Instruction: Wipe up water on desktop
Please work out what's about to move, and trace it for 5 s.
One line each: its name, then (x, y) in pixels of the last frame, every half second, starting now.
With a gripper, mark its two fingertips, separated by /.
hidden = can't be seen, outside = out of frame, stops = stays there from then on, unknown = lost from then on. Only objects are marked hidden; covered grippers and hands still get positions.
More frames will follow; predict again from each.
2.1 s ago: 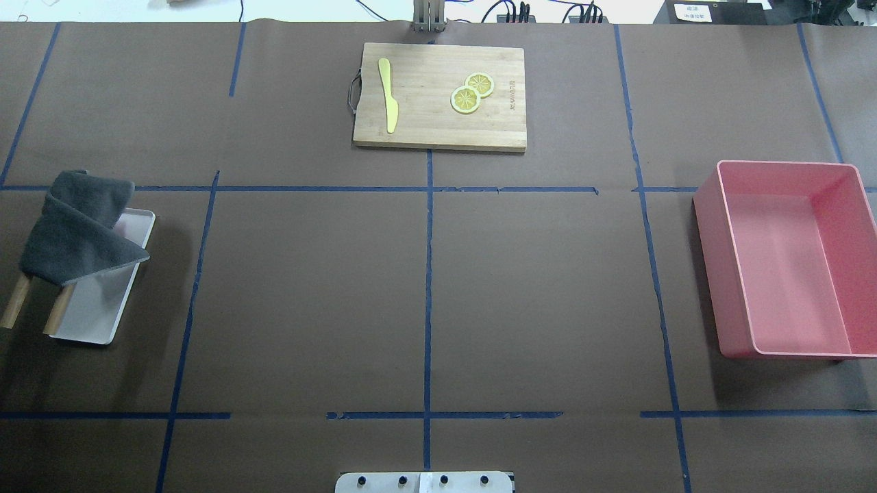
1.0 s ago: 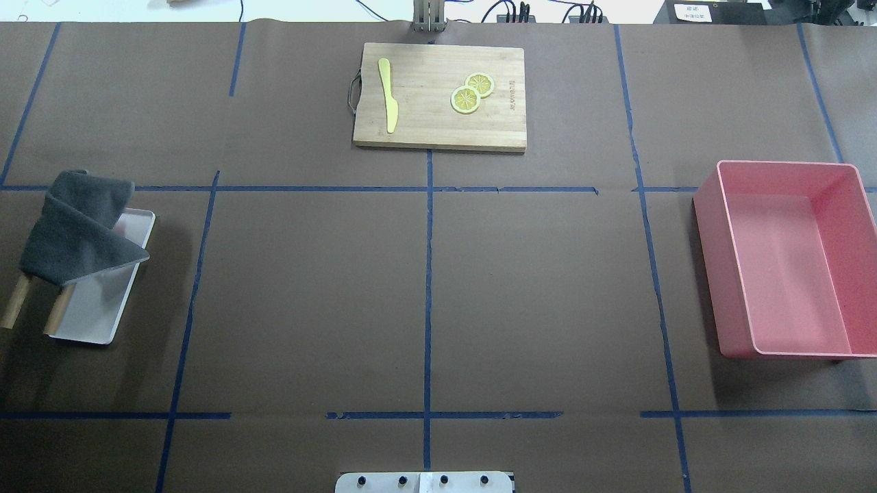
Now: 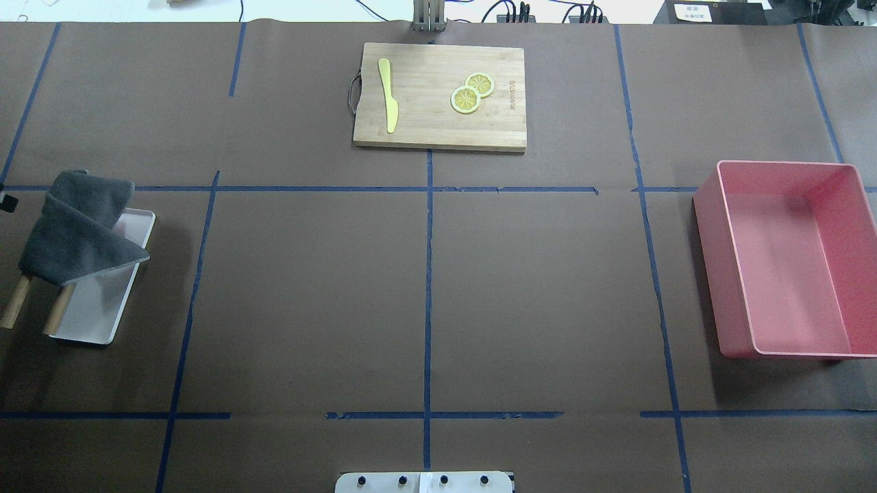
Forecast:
dark gray cloth: (79, 230) (80, 230) (81, 230) (80, 230) (83, 229) (163, 211) (243, 192) (308, 183) (361, 183) (412, 193) (428, 211)
robot's left gripper: outside/(5, 207) (5, 209)/(56, 212) (27, 212)/(58, 214) (43, 213)/(45, 213) (57, 199)/(58, 199) (123, 167)/(124, 166) (227, 158)/(228, 157) (316, 162)/(316, 161) (362, 155)/(362, 153) (397, 169)/(397, 168) (421, 186)/(421, 184)
robot's right gripper: outside outside outside outside outside outside (778, 197)/(803, 159) (628, 196)/(648, 155) (510, 225)/(535, 180) (460, 252)/(485, 202) (452, 253)/(477, 203)

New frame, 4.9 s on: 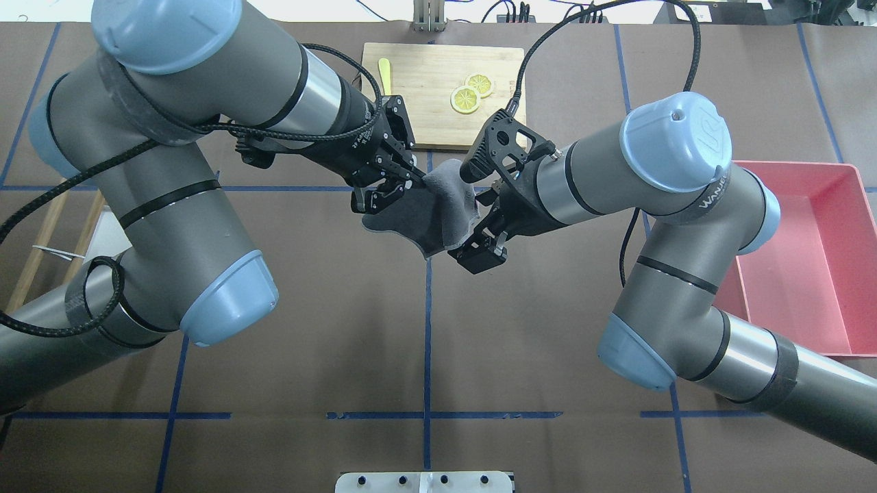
dark gray cloth: (428, 211) (429, 214) (434, 217) (446, 217) (458, 217) (474, 214) (507, 195) (538, 185) (563, 204) (589, 223) (548, 252)
robot's left gripper: (417, 184)/(418, 182) (431, 189)/(431, 187) (432, 188)/(432, 187) (424, 200)/(431, 179) (335, 241)/(373, 180) (235, 250)/(294, 215) (117, 236)/(182, 235) outside/(17, 225) outside outside outside
robot's right gripper: (453, 253)/(478, 203) (451, 252)/(474, 205) (460, 226)/(464, 218) (466, 213)/(467, 210) (476, 214)/(477, 212) (506, 210)/(508, 208) (543, 208)/(545, 207) (569, 207)/(571, 206) (596, 224)/(599, 224) (619, 260)/(621, 260) (514, 292)/(517, 292)

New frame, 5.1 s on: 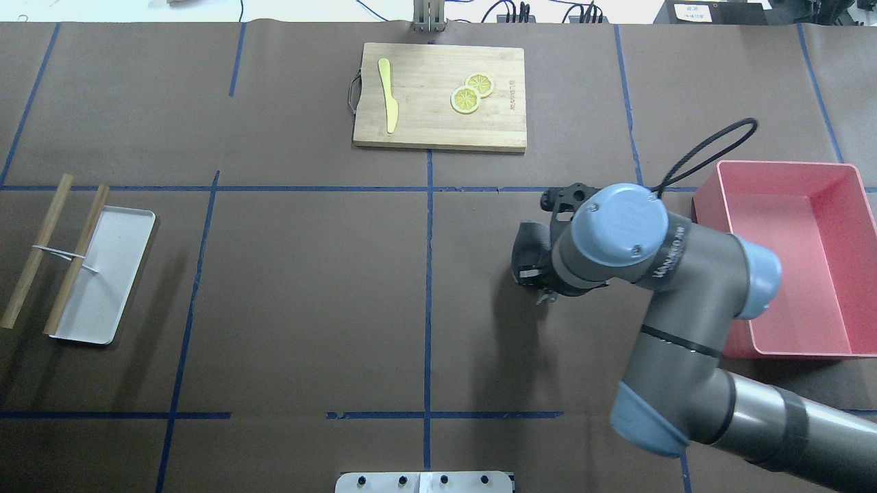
dark gray cloth: (539, 256) (429, 259) (455, 261) (554, 266) (577, 264) (499, 250) (513, 226) (527, 203) (638, 197) (794, 199) (837, 205)
robot's right gripper: (497, 293)/(500, 293) (422, 295)/(424, 295) (510, 292)/(512, 292) (639, 293)/(642, 293) (626, 285)/(629, 285) (499, 278)/(501, 278) (441, 273)/(444, 274) (545, 231)/(548, 231) (728, 196)/(730, 196) outside outside

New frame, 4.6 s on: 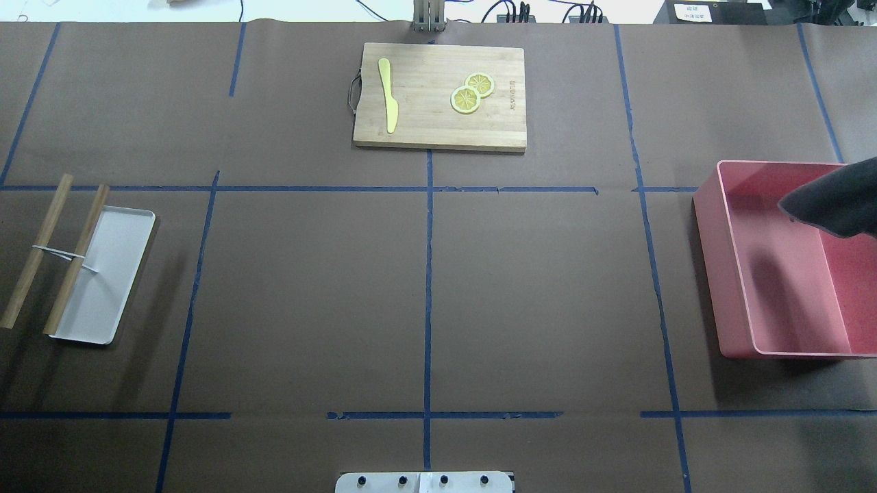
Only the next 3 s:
dark gray cloth: (839, 200) (837, 207) (819, 221) (791, 236) stops

